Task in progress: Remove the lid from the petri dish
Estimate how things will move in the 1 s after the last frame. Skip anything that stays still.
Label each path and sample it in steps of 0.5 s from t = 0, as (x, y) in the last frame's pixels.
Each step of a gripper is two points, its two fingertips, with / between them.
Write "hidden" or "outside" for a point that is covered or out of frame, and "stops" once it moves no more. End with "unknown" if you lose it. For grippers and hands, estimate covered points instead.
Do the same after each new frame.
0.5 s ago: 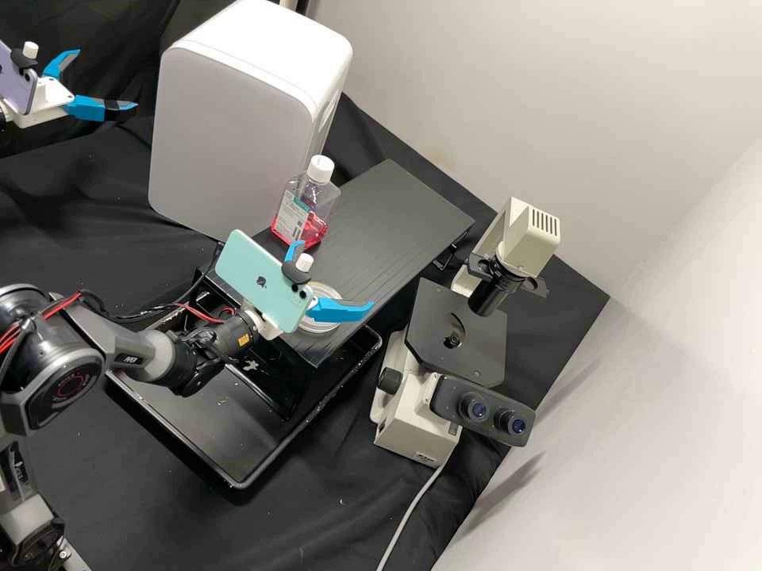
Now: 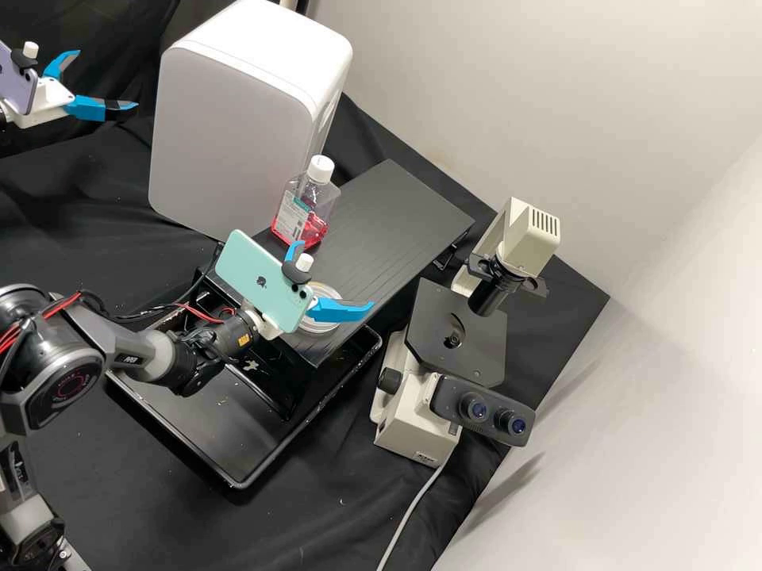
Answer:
robot's left gripper: (130, 109)/(73, 60) (152, 151)/(107, 98) (146, 219)/(119, 161)

